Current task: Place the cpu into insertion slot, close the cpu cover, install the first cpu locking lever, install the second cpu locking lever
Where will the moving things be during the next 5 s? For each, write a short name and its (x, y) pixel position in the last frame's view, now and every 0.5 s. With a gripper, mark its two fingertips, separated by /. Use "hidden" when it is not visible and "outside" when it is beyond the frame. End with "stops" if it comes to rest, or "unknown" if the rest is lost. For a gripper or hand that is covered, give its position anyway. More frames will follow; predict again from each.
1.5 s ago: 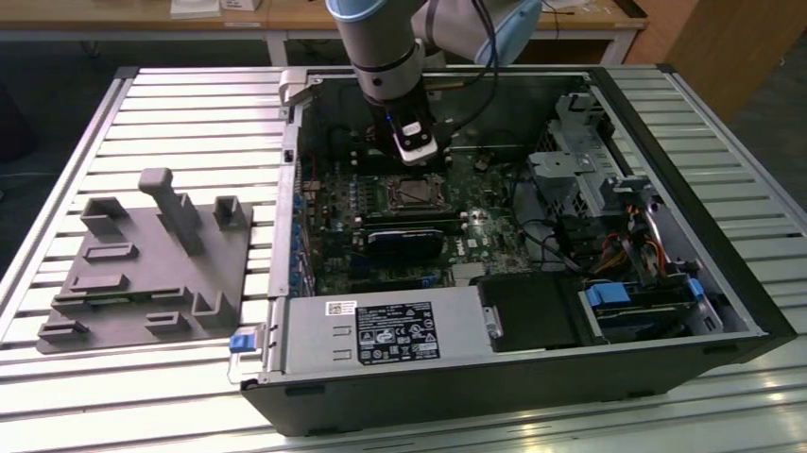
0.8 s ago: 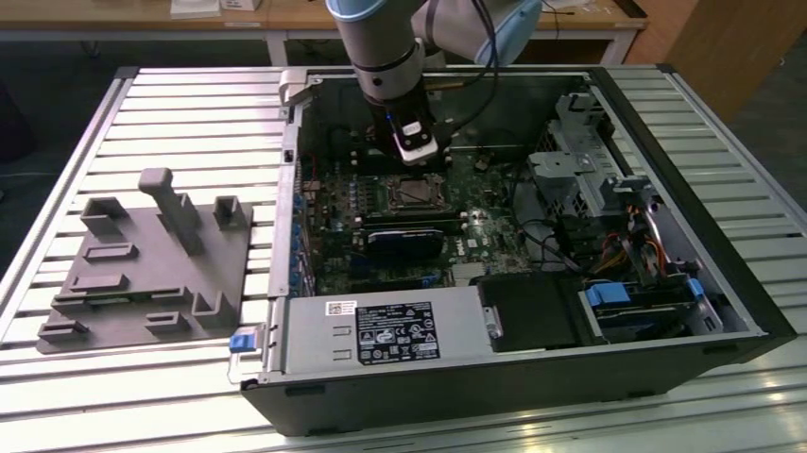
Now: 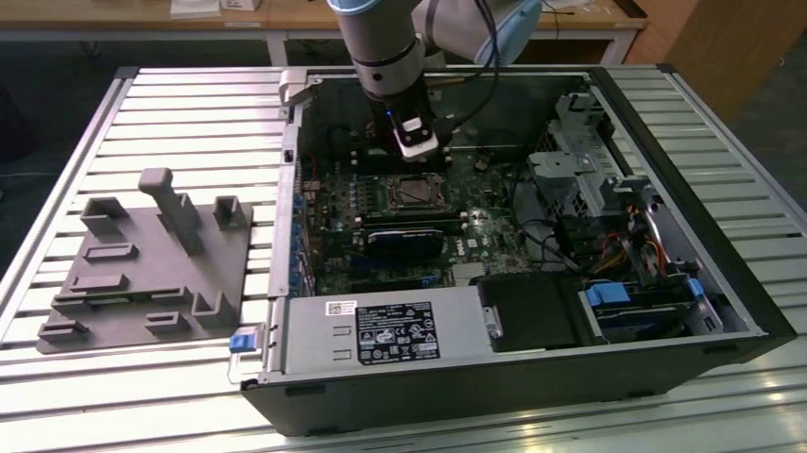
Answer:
gripper: (419, 175)/(418, 175) (419, 171)/(419, 171) (420, 168)/(419, 168) (420, 168)/(419, 168) (418, 170)/(418, 170) (416, 173)/(415, 173) (415, 176)/(415, 176) (415, 180)/(414, 180) (414, 184)/(414, 184) (414, 188)/(414, 188) (415, 192)/(414, 192)

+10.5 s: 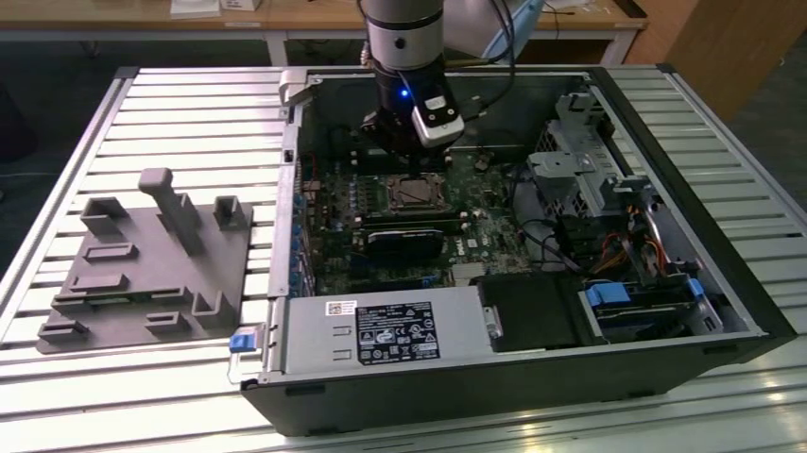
gripper: (417, 182)/(417, 182) (417, 182)/(416, 182) (415, 184)/(414, 184) (414, 188)/(413, 188) (414, 192)/(414, 192) (415, 195)/(414, 195) (415, 199)/(415, 199) stops

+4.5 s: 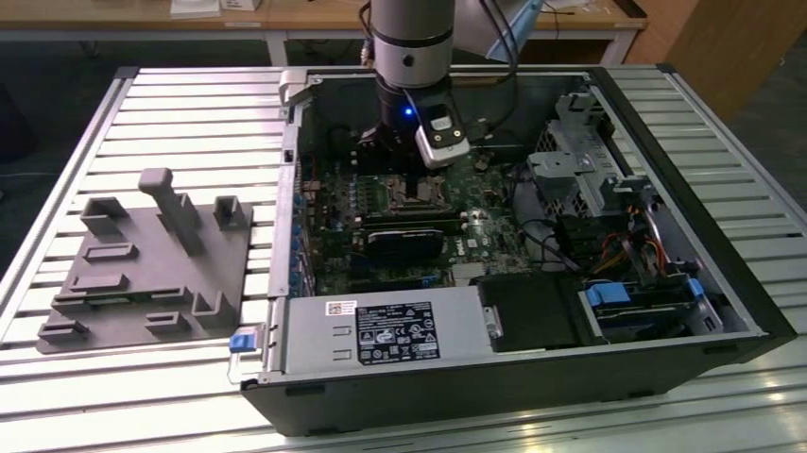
gripper: (414, 201)/(414, 201) (411, 203)/(411, 203) (410, 206)/(410, 205) (409, 207)/(408, 207) (408, 209)/(407, 208) (406, 210)/(406, 210) (404, 210)/(404, 210) (402, 209)/(402, 209) (401, 211)/(401, 211) stops

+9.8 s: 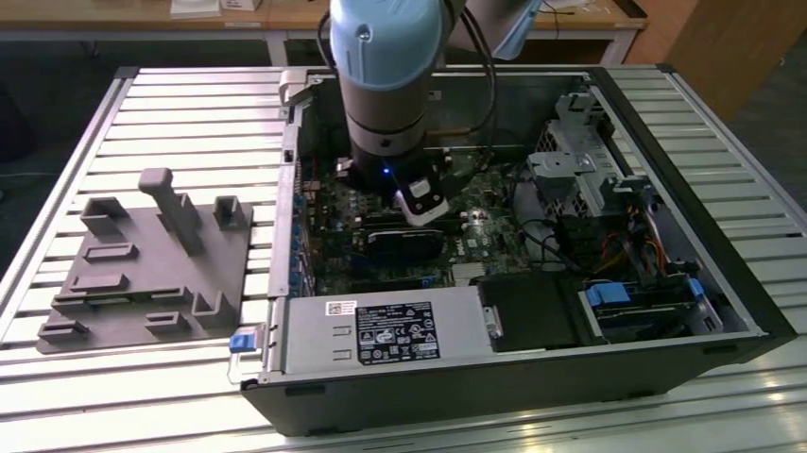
gripper: (390, 206)/(390, 206) (393, 210)/(393, 210) (400, 212)/(400, 212) (410, 212)/(410, 212) (416, 211)/(416, 211) (418, 210)/(418, 209) (420, 209)/(420, 209) (421, 206)/(420, 206) (420, 202)/(419, 202) (419, 198)/(419, 198) (419, 195)/(418, 195)

